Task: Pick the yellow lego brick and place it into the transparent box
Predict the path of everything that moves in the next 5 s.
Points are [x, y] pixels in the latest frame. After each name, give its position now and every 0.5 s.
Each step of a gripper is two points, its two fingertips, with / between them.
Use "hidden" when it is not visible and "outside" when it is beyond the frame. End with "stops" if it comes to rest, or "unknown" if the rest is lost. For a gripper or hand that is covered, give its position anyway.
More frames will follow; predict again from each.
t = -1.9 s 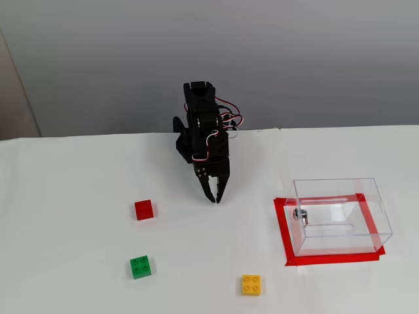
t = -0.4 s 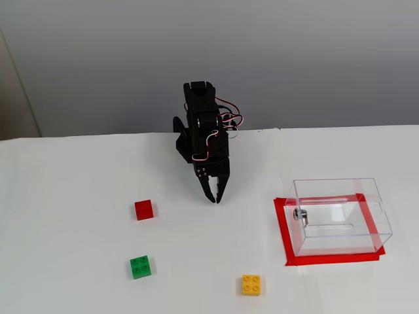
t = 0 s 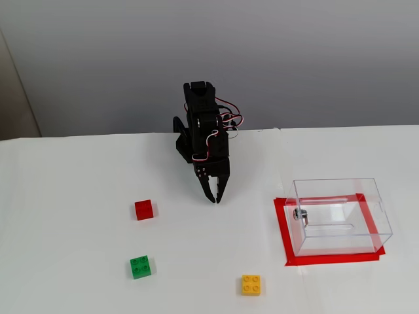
black robot gripper: [214, 202]/[218, 203] [214, 202]/[218, 203] [214, 202]/[218, 203] [215, 201]/[219, 202] [204, 198]/[223, 196] [201, 206]/[234, 204] [203, 222]/[240, 222] [201, 238]/[243, 243] [196, 254]/[245, 263] [210, 269]/[259, 275] [217, 277]/[266, 281]

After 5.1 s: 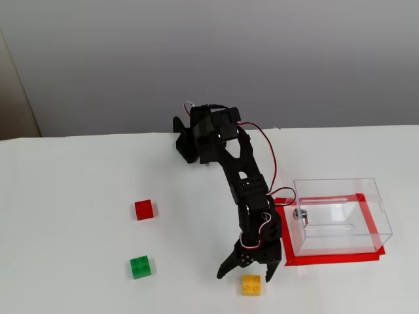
yellow lego brick: [251, 285] [251, 285] [251, 285] [252, 285] [255, 286] [263, 281] [271, 275] [283, 258] [307, 227] [338, 201] [351, 190]
black robot gripper: [219, 278]/[267, 282] [219, 281]/[267, 285] [219, 283]/[267, 286] [230, 286]/[266, 287] [243, 288]/[266, 287] [252, 284]/[273, 281] [259, 279]/[282, 275] [271, 263]/[294, 257] [295, 234]/[317, 224] [328, 210]/[346, 195] [341, 200]/[357, 183]

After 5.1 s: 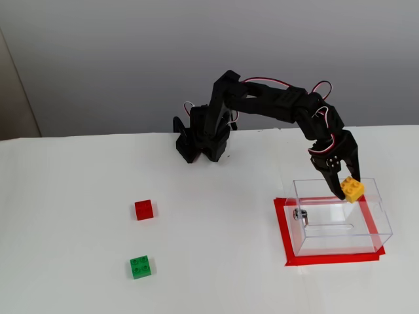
yellow lego brick: [352, 189] [352, 189] [334, 221] stops
black robot gripper: [343, 199]/[359, 182] [343, 199]/[359, 182] [323, 209]/[358, 184] [323, 209]/[358, 184] [343, 200]/[348, 197] [287, 208]/[293, 207] [243, 202]/[248, 202] [226, 197]/[231, 197] [218, 196]/[223, 196] [216, 200]/[221, 200] [214, 203]/[218, 203]

